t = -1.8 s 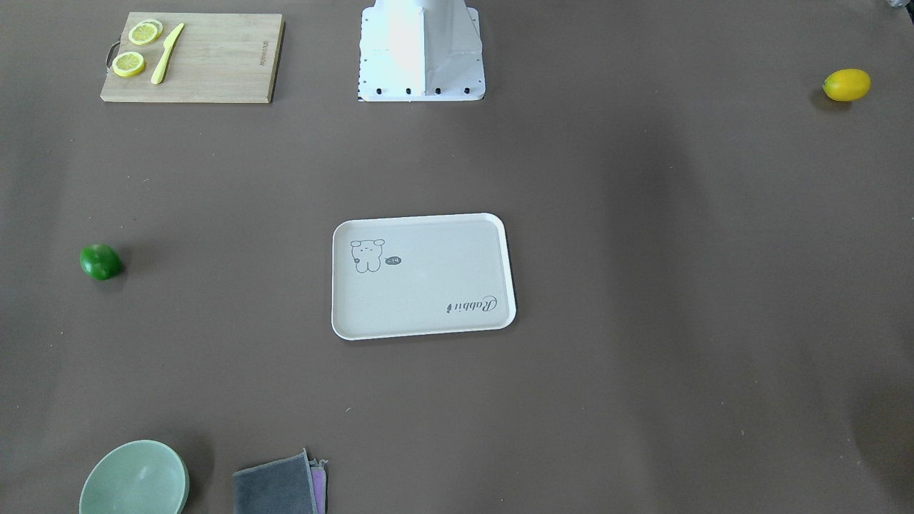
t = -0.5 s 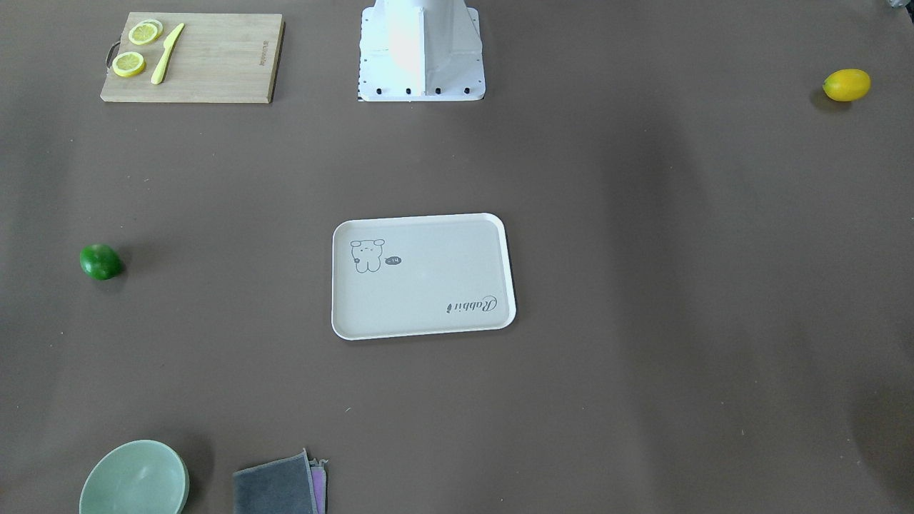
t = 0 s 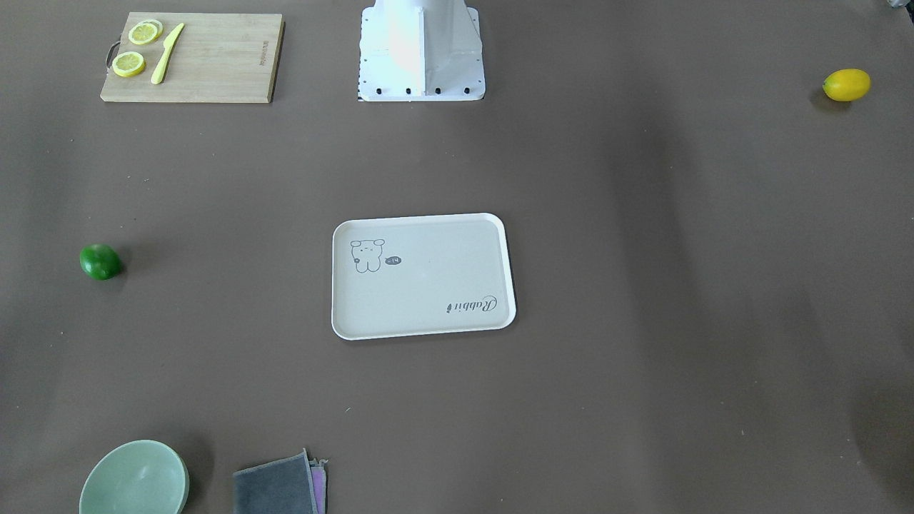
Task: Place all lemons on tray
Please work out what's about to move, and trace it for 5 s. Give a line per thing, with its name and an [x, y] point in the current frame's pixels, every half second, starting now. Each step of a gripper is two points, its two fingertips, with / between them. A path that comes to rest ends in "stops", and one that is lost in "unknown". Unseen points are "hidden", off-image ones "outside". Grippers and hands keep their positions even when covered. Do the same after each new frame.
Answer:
green lime: [100, 261] [100, 261] [100, 261] [100, 261] [100, 261] [103, 261] [106, 260] [194, 250] [285, 239] [334, 238] [342, 246]
robot's left gripper: outside outside/[912, 166] outside/[903, 152] outside/[898, 148] outside/[898, 152] stops
robot's right gripper: outside outside outside [45, 201]/outside [111, 231]/[56, 253] [119, 246]/[70, 269] [124, 248]/[91, 264] [164, 241]/[131, 251] [296, 228]/[263, 231] [362, 240]/[330, 240] [363, 251]/[312, 249]

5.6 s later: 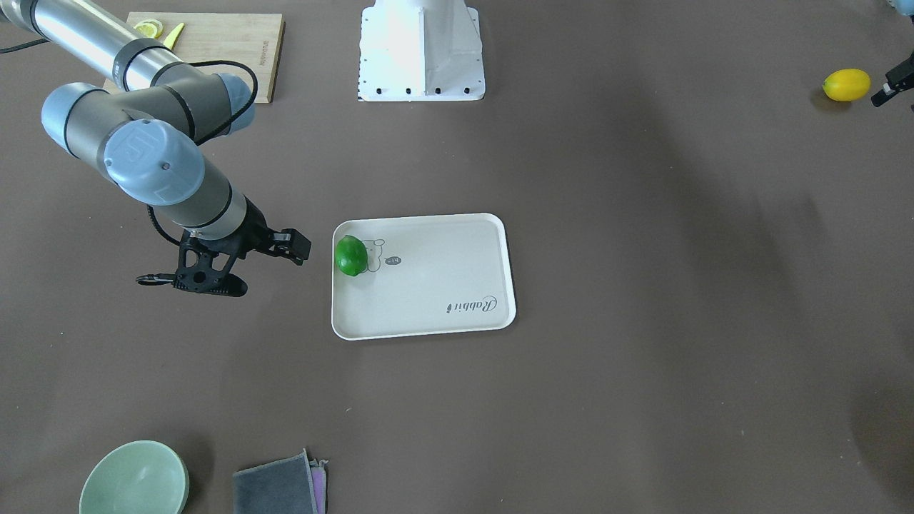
robot's left gripper: [913, 111]/[876, 103] [911, 83]/[870, 62] [913, 71]/[880, 40] [906, 70]/[876, 40] [899, 71]/[870, 42] [897, 86]/[869, 55] [888, 94]/[861, 63] [887, 104]/[856, 73] [885, 99]/[856, 81] [875, 81]/[857, 82] [882, 79]/[861, 86]
robot's right gripper: [298, 259]/[246, 254] [264, 244]/[210, 240] [258, 237]/[203, 234] [253, 235]/[198, 232] [248, 235]/[193, 232] [237, 232]/[182, 228] [235, 231]/[180, 227] [234, 230]/[179, 226] [233, 231]/[177, 226] [232, 230]/[177, 225] [235, 224]/[179, 219]

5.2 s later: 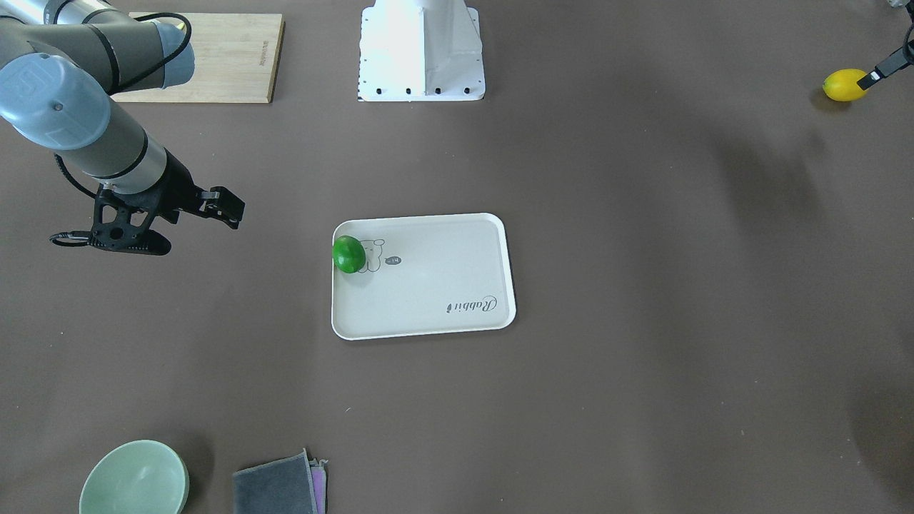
whole yellow lemon: [847, 84] [847, 84] [847, 84] [847, 84] [847, 85] [847, 86] [847, 87] [843, 91] [851, 111] [866, 138] [881, 164]
robot's left gripper: [882, 75]/[862, 86] [876, 63]/[861, 88] [873, 45]/[863, 78] [868, 52]/[863, 85] [862, 58]/[864, 92] [857, 58]/[861, 92] [854, 75]/[857, 98] [850, 80]/[854, 103] [860, 92]/[863, 114] [896, 105]/[888, 122] outside/[895, 162]

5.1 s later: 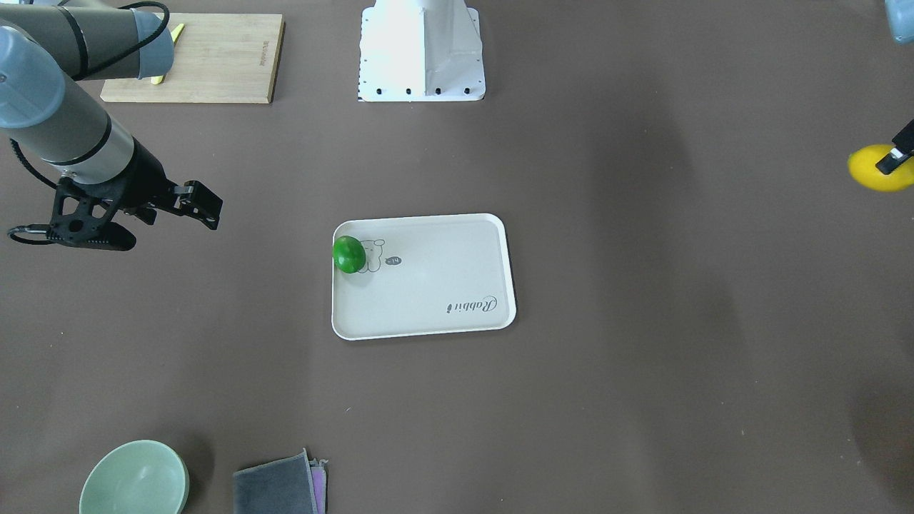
whole yellow lemon: [883, 167] [727, 202] [572, 237] [496, 263] [487, 283] [480, 301] stops
robot's left gripper: [909, 166]/[885, 169] [768, 226]/[733, 224] [574, 239]/[539, 238] [490, 257]/[455, 260] [516, 279]/[470, 289] [575, 295]/[524, 312] [741, 315]/[687, 323] [907, 285]/[846, 281] outside outside outside
robot's right gripper: [214, 223]/[156, 219] [120, 224]/[50, 225] [37, 214]/outside [26, 212]/outside [26, 213]/outside [27, 214]/outside [23, 214]/outside outside outside outside outside

